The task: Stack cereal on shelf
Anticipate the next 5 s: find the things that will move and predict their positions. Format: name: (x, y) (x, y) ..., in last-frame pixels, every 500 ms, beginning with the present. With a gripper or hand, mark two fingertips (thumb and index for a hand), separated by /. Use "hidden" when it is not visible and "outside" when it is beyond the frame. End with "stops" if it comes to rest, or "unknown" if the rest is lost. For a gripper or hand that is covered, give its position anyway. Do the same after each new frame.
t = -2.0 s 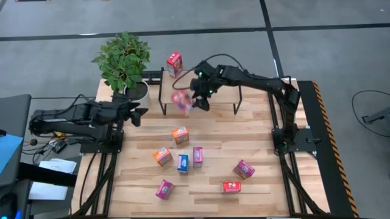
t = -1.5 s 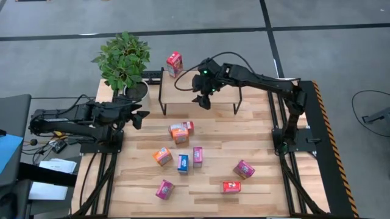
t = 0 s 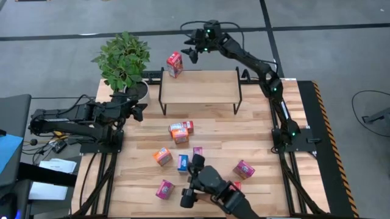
human hand: (199, 198)/(194, 195) (198, 204)/(194, 199) (198, 210)/(195, 204) (196, 215)/(194, 208) (188, 218)/(184, 214) (186, 218)/(181, 213) (186, 218)/(181, 215) (186, 218)/(180, 217) (184, 218)/(179, 213) (183, 216)/(178, 209) (183, 215)/(178, 207)
robot's right gripper: (181, 51)/(184, 43) (180, 63)/(182, 55) (184, 71)/(186, 63) (176, 80)/(177, 71) (170, 76)/(170, 76) (169, 75)/(169, 74) (167, 72)/(167, 72) (165, 78)/(165, 78) (166, 78)/(166, 78) (168, 70)/(168, 70) (167, 70)/(167, 70)

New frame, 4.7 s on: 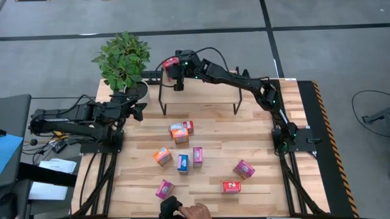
robot's left gripper: (138, 99)/(147, 103) (138, 100)/(147, 103) (138, 100)/(147, 103) (138, 100)/(147, 103) (138, 100)/(147, 103) (139, 100)/(147, 104) (138, 100)/(147, 103) (138, 100)/(147, 103) (138, 100)/(146, 104) (141, 105)/(148, 110) (140, 108)/(148, 115)
robot's right gripper: (167, 70)/(167, 70) (167, 70)/(167, 69) (166, 70)/(166, 70) (165, 70)/(165, 70) (165, 71)/(165, 70) (164, 76)/(164, 76) (165, 75)/(165, 75) (167, 72)/(167, 71) (172, 76)/(172, 74) (202, 102)/(200, 94) (193, 126)/(191, 119)

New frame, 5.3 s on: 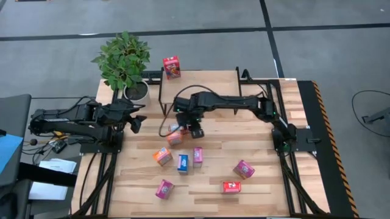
robot's right gripper: (190, 131)/(188, 126) (182, 132)/(180, 122) (180, 130)/(179, 121) (181, 130)/(180, 121) (184, 129)/(182, 120) (185, 129)/(183, 120) (184, 131)/(182, 122) (182, 131)/(180, 121) (182, 133)/(180, 123) stops

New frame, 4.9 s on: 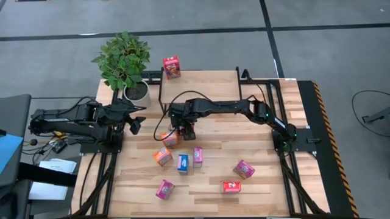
red cereal box: (181, 128) (180, 125) (173, 96) (187, 82) (196, 71) (187, 73) (179, 75) (174, 81) stops
robot's left gripper: (139, 109)/(146, 117) (139, 109)/(146, 118) (139, 109)/(146, 117) (139, 107)/(146, 115) (138, 106)/(145, 114) (136, 102)/(144, 110) (135, 99)/(144, 107) stops
robot's right gripper: (184, 132)/(183, 124) (183, 128)/(183, 122) (178, 97)/(179, 91) (170, 79)/(170, 75) (209, 76)/(209, 71) (202, 78)/(204, 73) (182, 78)/(183, 73) (179, 85)/(180, 79) (178, 87)/(180, 80) (180, 86)/(182, 78) (179, 84)/(181, 77)

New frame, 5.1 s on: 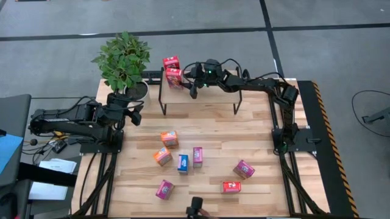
robot's right gripper: (179, 84)/(181, 76) (180, 85)/(182, 76) (184, 81)/(187, 71) (188, 82)/(190, 75) (186, 82)/(187, 79) (184, 82)/(185, 79) (183, 83)/(183, 81) (187, 66)/(187, 63) (178, 53)/(179, 51) (177, 58)/(177, 56) (179, 61)/(179, 58)

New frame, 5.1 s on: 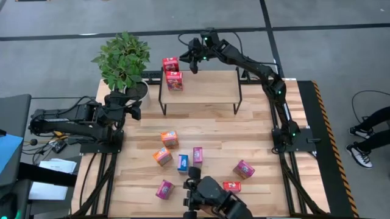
human hand: (205, 212)/(200, 206) outside outside (218, 217)/(214, 211) outside outside outside outside outside outside outside
robot's left gripper: (132, 97)/(142, 101) (132, 97)/(142, 101) (132, 97)/(142, 101) (132, 97)/(142, 101) (135, 100)/(144, 106) (138, 103)/(146, 111) (140, 107)/(147, 116) stops
robot's right gripper: (180, 59)/(180, 57) (187, 65)/(187, 63) (186, 82)/(186, 81) (182, 79)/(182, 78) (201, 82)/(201, 81) (227, 108)/(228, 102) (239, 157)/(241, 145) (234, 187)/(237, 175) (235, 196)/(237, 183) (230, 193)/(232, 180) (230, 195)/(232, 182)

